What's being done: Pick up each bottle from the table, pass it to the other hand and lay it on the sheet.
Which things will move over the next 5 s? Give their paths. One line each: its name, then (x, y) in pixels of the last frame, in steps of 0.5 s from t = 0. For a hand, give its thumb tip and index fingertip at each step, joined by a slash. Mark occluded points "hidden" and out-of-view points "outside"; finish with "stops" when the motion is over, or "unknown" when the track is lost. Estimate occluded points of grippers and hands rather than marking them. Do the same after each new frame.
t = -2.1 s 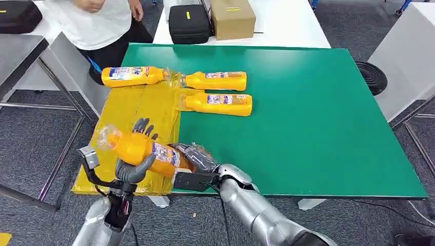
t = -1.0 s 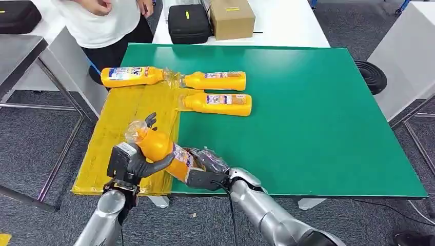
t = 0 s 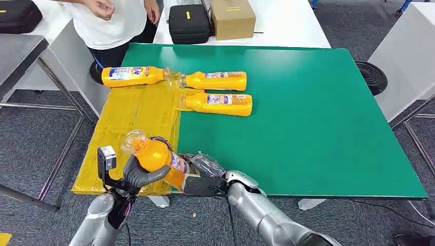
orange detergent bottle: (158, 162) (157, 158) (155, 154) (139, 147) (119, 139) (105, 135) (113, 145) (124, 141) stops
left robot hand: (169, 167)/(160, 138) (170, 161)/(160, 135) (170, 155)/(160, 132) (154, 150)/(151, 129) (133, 145)/(139, 126) (118, 144)/(131, 126) (126, 154)/(139, 139) (136, 151)/(150, 136) (139, 152)/(158, 136) (139, 152)/(160, 136) (141, 146)/(159, 123)
right robot hand: (175, 186)/(178, 155) (177, 178)/(181, 142) (180, 170)/(183, 129) (192, 167)/(198, 126) (206, 166)/(216, 125) (217, 165)/(231, 124) (219, 165)/(234, 122) (220, 163)/(236, 120) (218, 163)/(234, 121) stops
human hand on the left: (113, 8)/(109, 18) (118, 11)/(115, 20) (124, 13)/(120, 22) (124, 14)/(120, 23) (123, 14)/(119, 23) (122, 14)/(117, 23) (120, 15)/(115, 24) (114, 27)/(110, 37) (105, 78)/(96, 94) (109, 118)/(101, 131) (106, 122)/(100, 134)
human hand on the right: (150, 16)/(156, 23) (151, 21)/(157, 27) (151, 25)/(159, 31) (150, 26)/(159, 32) (150, 26)/(158, 32) (149, 26)/(157, 32) (147, 26)/(156, 31) (144, 24)/(155, 26) (136, 19)/(147, 23) (127, 14)/(138, 18) (125, 14)/(135, 19)

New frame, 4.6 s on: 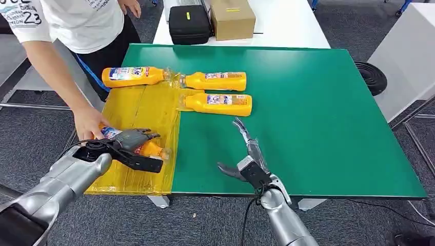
orange detergent bottle: (127, 142) (125, 143) (132, 113) (135, 94) stops
orange detergent bottle: (216, 104) (216, 104) (216, 104) (217, 113) (220, 139) (221, 152) stops
orange detergent bottle: (213, 81) (213, 81) (213, 81) (216, 88) (223, 109) (228, 118) stops
left robot hand: (139, 152)/(160, 136) (141, 144)/(159, 119) (148, 145)/(168, 109) (153, 145)/(156, 105) (152, 149)/(126, 109) (147, 157)/(116, 122) (145, 157)/(112, 124) (144, 158)/(111, 126) (144, 158)/(110, 126) (144, 158)/(110, 127) (142, 159)/(109, 130)
right robot hand: (218, 164)/(232, 122) (218, 166)/(232, 124) (217, 170)/(229, 127) (225, 160)/(239, 119) (244, 129)/(258, 87) (248, 113)/(264, 70) (237, 121)/(248, 79) (228, 131)/(234, 92) (225, 142)/(229, 104) (221, 153)/(224, 117) (221, 159)/(221, 123)
human hand on the left: (110, 125)/(103, 138) (106, 121)/(100, 133) (113, 96)/(112, 109) (152, 96)/(153, 111) (207, 138)/(202, 152) (164, 105)/(163, 118) (121, 51)/(121, 63) (111, 36)/(108, 45) (107, 35)/(105, 43) (104, 34)/(101, 41) (104, 33)/(100, 41)
human hand on the right: (125, 13)/(137, 17) (125, 15)/(135, 20) (129, 17)/(139, 23) (165, 51)/(179, 51) (213, 109)/(234, 99) (188, 70)/(202, 67) (160, 20)/(169, 24) (149, 9)/(157, 14) (140, 10)/(147, 15) (131, 11)/(137, 15) (128, 11)/(134, 16)

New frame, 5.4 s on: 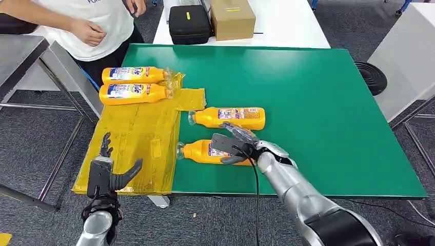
orange detergent bottle: (221, 152) (221, 152) (222, 150) (223, 148) (218, 135) (212, 120) (192, 132) (173, 148) (166, 157) (168, 159) (169, 160)
left robot hand: (141, 159)/(109, 133) (142, 159)/(111, 133) (142, 159)/(111, 133) (141, 159)/(111, 134) (139, 162)/(116, 134) (137, 166)/(123, 135) (157, 166)/(146, 132) (171, 166)/(167, 127) (175, 166)/(174, 124) (173, 164)/(172, 124) (175, 162)/(172, 123)
right robot hand: (222, 160)/(221, 125) (224, 162)/(219, 128) (225, 161)/(220, 130) (226, 160)/(222, 132) (223, 151)/(223, 121) (218, 139)/(225, 107) (199, 152)/(204, 118) (181, 168)/(184, 133) (175, 176)/(177, 140) stops
human hand on the right: (132, 11)/(137, 16) (130, 14)/(135, 20) outside outside outside outside outside (124, 5)/(129, 10) stops

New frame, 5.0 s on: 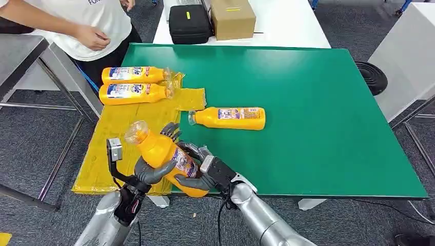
orange detergent bottle: (169, 160) (169, 160) (163, 155) (160, 153) (134, 143) (110, 132) (116, 131) (122, 134) (128, 143) (130, 146) (131, 147)
left robot hand: (175, 162)/(172, 123) (174, 160)/(168, 135) (175, 158)/(168, 135) (173, 154)/(164, 132) (148, 138)/(133, 121) (127, 129)/(112, 112) (130, 136)/(132, 119) (133, 144)/(146, 127) (136, 152)/(151, 136) (139, 155)/(154, 140) (141, 156)/(160, 140)
right robot hand: (176, 176)/(177, 142) (175, 177)/(175, 140) (172, 189)/(175, 141) (178, 177)/(180, 141) (202, 161)/(191, 131) (218, 163)/(209, 128) (218, 164)/(218, 124) (218, 164)/(225, 121) (216, 163)/(227, 116) stops
human hand on the left: (109, 39)/(105, 46) (110, 39)/(106, 46) (111, 41)/(107, 48) (109, 42)/(105, 49) (107, 43)/(103, 50) (107, 43)/(103, 50) (107, 42)/(103, 49) (108, 42)/(104, 48) (108, 41)/(104, 47) (108, 41)/(104, 47) (106, 47)/(101, 55)

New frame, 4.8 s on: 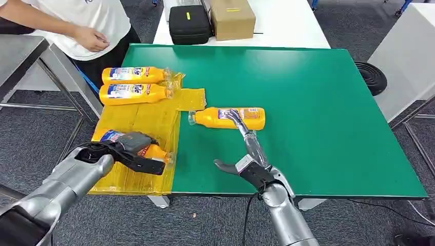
orange detergent bottle: (131, 147) (132, 147) (133, 149) (134, 141) (135, 129) (135, 117) stops
orange detergent bottle: (228, 118) (228, 118) (228, 118) (225, 125) (223, 133) (222, 137) stops
left robot hand: (140, 156)/(157, 141) (143, 156)/(164, 138) (144, 157)/(167, 140) (145, 154)/(163, 131) (148, 148)/(161, 120) (151, 147)/(154, 116) (152, 160)/(139, 123) (149, 163)/(132, 127) (146, 166)/(125, 130) stops
right robot hand: (214, 161)/(226, 115) (213, 161)/(225, 116) (213, 162)/(225, 116) (215, 166)/(227, 120) (216, 168)/(229, 123) (230, 154)/(242, 115) (248, 135)/(257, 102) (242, 134)/(249, 101) (237, 132)/(240, 99) (232, 141)/(235, 111) (236, 154)/(238, 123)
human hand on the left: (108, 41)/(104, 48) (104, 55)/(97, 65) (116, 125)/(99, 141) (113, 124)/(102, 136) (112, 117)/(107, 127) (103, 95)/(99, 110) (93, 69)/(86, 86) (106, 51)/(99, 63) (118, 32)/(112, 39) (116, 33)/(110, 41) (113, 36)/(109, 43)
human hand on the right: outside outside outside outside (189, 126)/(213, 126) (169, 76)/(185, 80) (141, 11)/(146, 15) (136, 10)/(142, 15) (131, 10)/(137, 14) stops

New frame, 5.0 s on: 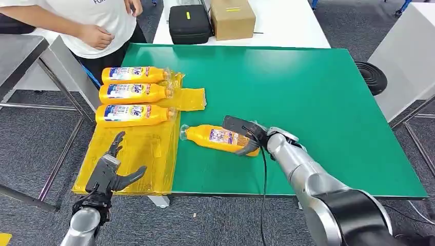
orange detergent bottle: (221, 139) (220, 141) (220, 138) (204, 124) (198, 109) (194, 110) (177, 125) (153, 139) (153, 142) (157, 147) (157, 149)
left robot hand: (145, 166)/(124, 132) (145, 164)/(124, 130) (146, 160)/(126, 126) (144, 164)/(122, 131) (135, 168)/(113, 135) (129, 165)/(115, 129) (141, 159)/(134, 118) (160, 155)/(157, 110) (167, 153)/(164, 110) (166, 156)/(166, 116) (167, 157)/(162, 126)
right robot hand: (236, 154)/(238, 123) (239, 157)/(240, 126) (237, 154)/(239, 125) (225, 145)/(229, 115) (219, 135)/(225, 105) (212, 141)/(221, 110) (196, 157)/(206, 125) (176, 172)/(186, 138) (173, 178)/(181, 143) (170, 184)/(180, 151) (170, 188)/(178, 151)
human hand on the left: (113, 36)/(109, 43) (114, 38)/(109, 45) (115, 39)/(110, 46) (114, 40)/(110, 47) (114, 41)/(109, 47) (115, 42)/(109, 48) (110, 44)/(105, 50) (102, 46)/(98, 52) (108, 45)/(104, 52) (131, 31)/(127, 38) (142, 14)/(137, 21)
human hand on the right: (128, 12)/(135, 16) (128, 12)/(134, 17) (128, 13)/(134, 18) (128, 14)/(134, 19) (129, 15)/(134, 20) (129, 16)/(135, 21) (123, 17)/(128, 22) (115, 19)/(119, 24) (124, 17)/(128, 22) (139, 5)/(143, 8) outside

